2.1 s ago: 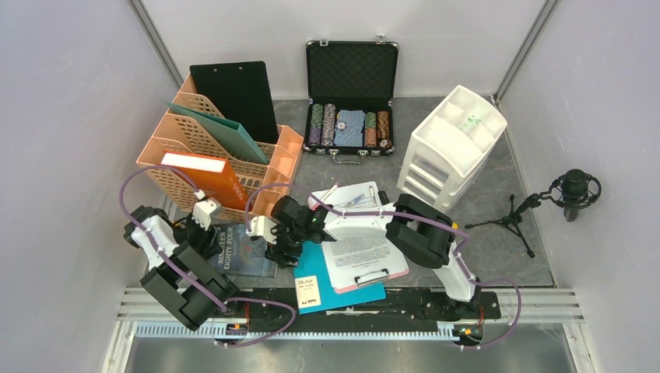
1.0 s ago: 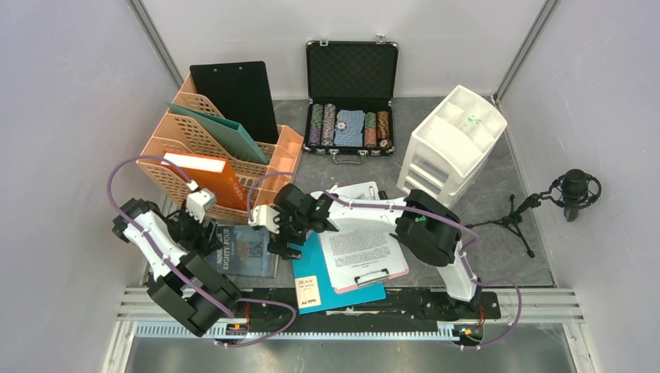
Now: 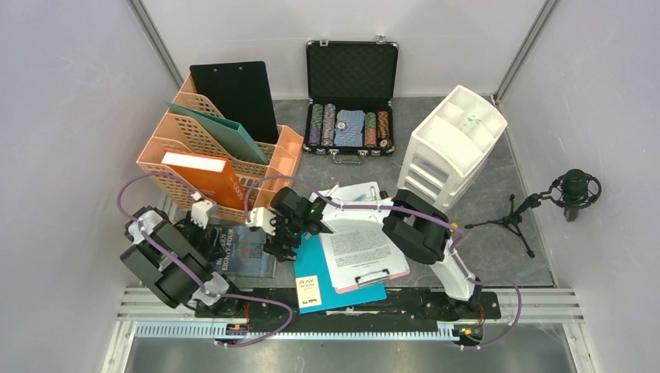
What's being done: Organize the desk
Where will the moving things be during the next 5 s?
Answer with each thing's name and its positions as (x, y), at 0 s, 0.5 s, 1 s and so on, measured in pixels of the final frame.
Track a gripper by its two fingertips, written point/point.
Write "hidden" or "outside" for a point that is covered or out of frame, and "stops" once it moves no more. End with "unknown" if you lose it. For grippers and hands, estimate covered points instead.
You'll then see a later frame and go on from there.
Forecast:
dark blue paperback book: (241, 250) (241, 250) (242, 250) (245, 250) (247, 247) (247, 244) (248, 245) (253, 249) stops
robot's left gripper: (209, 243)/(226, 254) (209, 242)/(213, 246) (210, 244)/(210, 244) (211, 243)/(211, 243) (218, 234)/(218, 234) (221, 228)/(221, 228) (227, 225)/(227, 225) (228, 224)/(228, 224) (209, 209)/(232, 230) (198, 208)/(221, 227) (201, 208)/(224, 228)
robot's right gripper: (279, 260)/(280, 238) (278, 260)/(280, 238) (278, 259)/(280, 238) (281, 261)/(282, 236) (285, 242)/(285, 214) (266, 229)/(264, 199) (261, 245)/(254, 222) (261, 234)/(261, 234) (269, 235)/(269, 235) stops

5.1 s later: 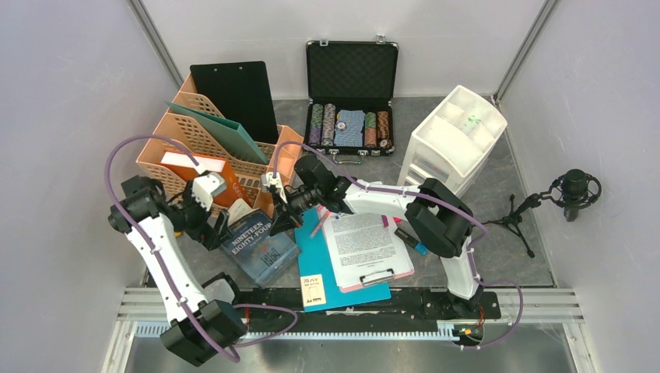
dark blue paperback book: (256, 246) (259, 246) (261, 246) (256, 241) (248, 232) (259, 210) (265, 172) (272, 143) (294, 135) (296, 140) (301, 159)
robot's left gripper: (211, 214)/(232, 233) (220, 224)/(238, 241) (225, 231)/(238, 244) (231, 235)/(232, 236) (224, 226)/(225, 228) (238, 212)/(239, 214) (237, 172)/(239, 172) (257, 144)/(259, 143) (269, 143)/(270, 142) (271, 148)/(273, 147) (257, 148)/(277, 138)
robot's right gripper: (270, 230)/(270, 230) (271, 231)/(271, 231) (272, 231)/(272, 231) (272, 230)/(271, 228) (275, 231)/(274, 206) (291, 208)/(295, 181) (306, 183)/(315, 152) (284, 181)/(291, 144) (290, 178)/(299, 145) (304, 157)/(306, 150) (309, 161)/(310, 156)

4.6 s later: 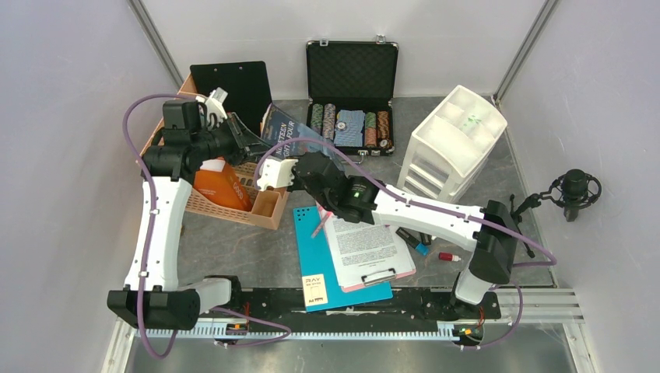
dark blue paperback book: (296, 141) (302, 165) (302, 162) (284, 163) (277, 170) (271, 170) (265, 160) (259, 156) (243, 158) (228, 159) (220, 159)
robot's left gripper: (272, 149)/(273, 148) (247, 140)/(268, 132) (213, 130)/(242, 136) (235, 125)/(256, 157) (269, 141)/(277, 173) (269, 158)/(270, 163) (260, 147)/(260, 152) (261, 137)/(260, 141) (248, 145)/(247, 149) (230, 145)/(230, 149) (224, 152)/(223, 155)
robot's right gripper: (305, 156)/(306, 152) (312, 164)/(313, 159) (306, 165)/(307, 161) (291, 170)/(292, 166) (289, 176)/(289, 172) (288, 178)/(288, 173) (301, 185)/(303, 162) (316, 185)/(320, 162) (324, 185)/(328, 163) (327, 188)/(331, 167) (329, 190)/(333, 170)

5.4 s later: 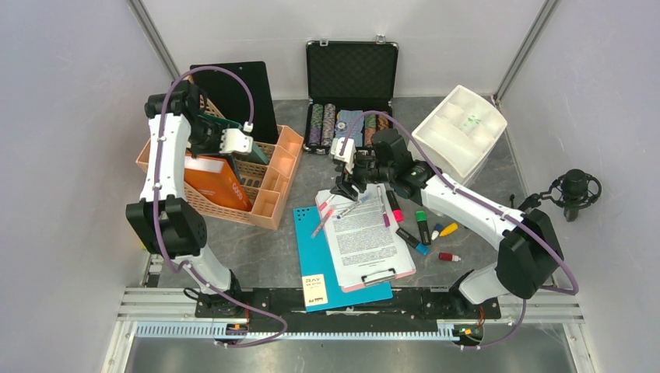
robot's left gripper: (216, 153)/(215, 157) (215, 150)/(214, 154) (212, 141)/(211, 154) (209, 136)/(208, 150) (198, 111)/(211, 144) (231, 138)/(254, 164) (278, 169)/(294, 196) (300, 171)/(315, 198) (305, 171)/(320, 196) (294, 176)/(310, 200) (275, 191)/(286, 216)
robot's right gripper: (331, 190)/(335, 170) (331, 190)/(335, 171) (332, 191)/(337, 172) (333, 191)/(337, 172) (338, 187)/(346, 164) (352, 201)/(361, 173) (382, 216)/(391, 187) (420, 212)/(434, 186) (447, 220)/(464, 197) (453, 225)/(470, 202) (469, 223)/(490, 202)

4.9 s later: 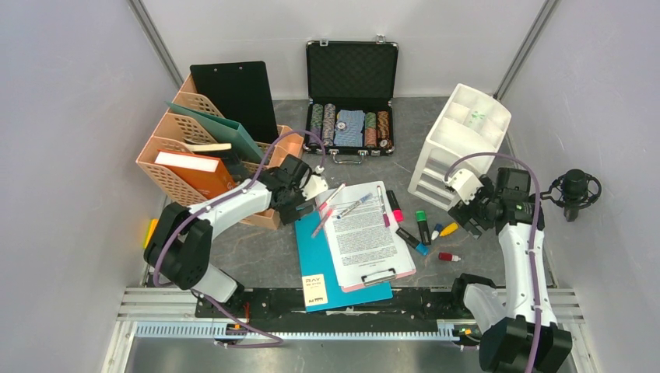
dark blue paperback book: (216, 161) (197, 156) stops
peach mesh file organizer: (218, 162) (201, 158) stops
white plastic drawer unit: (459, 147) (458, 146) (451, 144) (444, 141) (443, 141) (443, 141) (437, 142) (430, 144) stops
orange book: (203, 179) (177, 173) stops
dark green binder: (222, 134) (205, 131) stops
robot's left gripper: (276, 191)/(288, 216) (252, 192)/(265, 216) (271, 175)/(286, 198) (286, 163)/(303, 185) (283, 162)/(301, 185) (284, 162)/(302, 184) (296, 157)/(316, 176) (308, 150)/(330, 164) (295, 157)/(317, 174) (290, 162)/(312, 181) (288, 162)/(310, 181)
robot's right gripper: (467, 224)/(487, 203) (469, 215)/(489, 196) (441, 200)/(458, 181) (429, 192)/(447, 169) (437, 159)/(457, 140) (416, 161)/(433, 144) (395, 159)/(412, 145) (398, 129)/(423, 114) (472, 114)/(500, 105) (481, 122)/(501, 114) (476, 128)/(489, 122)

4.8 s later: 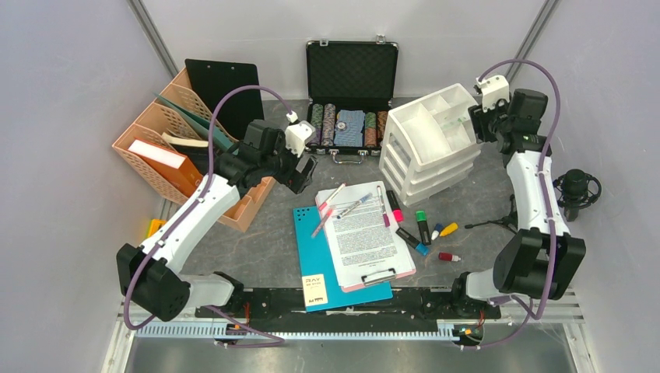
white plastic drawer unit: (430, 144) (433, 145) (439, 147) (444, 147) stops
robot's left gripper: (289, 162)/(311, 180) (287, 163)/(309, 182) (287, 164)/(309, 183) (289, 164)/(310, 183) (292, 167)/(312, 185) (304, 158)/(325, 174) (351, 140)/(373, 149) (400, 135)/(423, 138) stops
robot's right gripper: (477, 126)/(495, 119) (483, 126)/(488, 124) (494, 139)/(499, 138) (497, 139)/(502, 139) (494, 138)/(498, 138) (488, 146)/(515, 142) (476, 170)/(503, 163) (453, 195)/(471, 187) (435, 193)/(451, 188) (443, 183)/(455, 181) (450, 175)/(458, 174)

